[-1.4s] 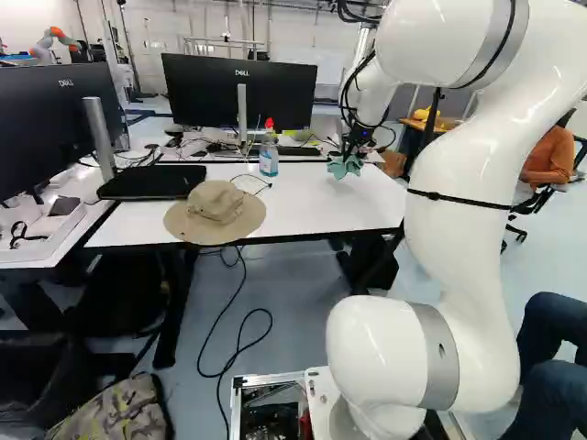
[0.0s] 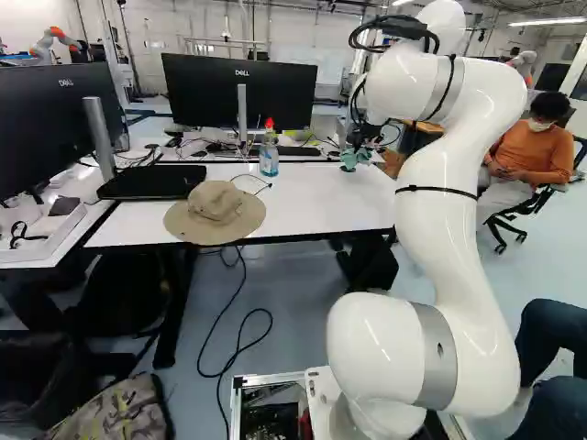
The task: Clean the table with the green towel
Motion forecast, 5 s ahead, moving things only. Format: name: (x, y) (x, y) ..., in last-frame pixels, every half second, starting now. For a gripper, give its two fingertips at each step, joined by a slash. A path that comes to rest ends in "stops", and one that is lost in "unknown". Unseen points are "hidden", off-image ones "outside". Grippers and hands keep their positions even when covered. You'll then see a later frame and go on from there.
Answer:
robot's right gripper: (355, 156)/(360, 157) (355, 153)/(360, 154) (355, 153)/(359, 154) (354, 154)/(359, 155) (354, 155)/(359, 156) (352, 162)/(357, 163) (352, 165)/(356, 166) (343, 161)/(367, 166) (342, 158)/(369, 164) stops

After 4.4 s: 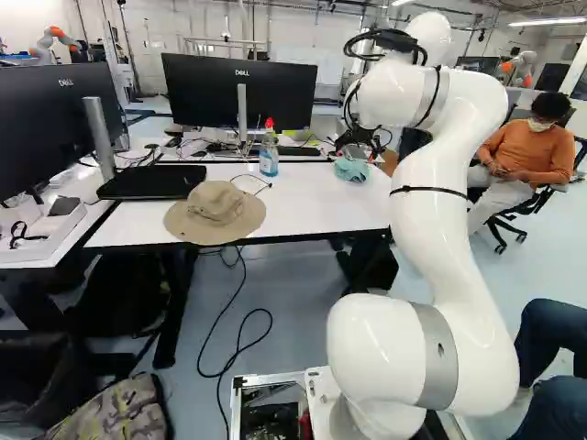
robot's right gripper: (339, 156)/(367, 162) (341, 156)/(371, 162) (345, 154)/(376, 160) (348, 156)/(379, 162) (346, 156)/(377, 163) (341, 158)/(373, 164) (333, 162)/(366, 167) (324, 169)/(357, 173) (314, 179)/(349, 181) (307, 188)/(344, 190) (303, 196)/(342, 196)

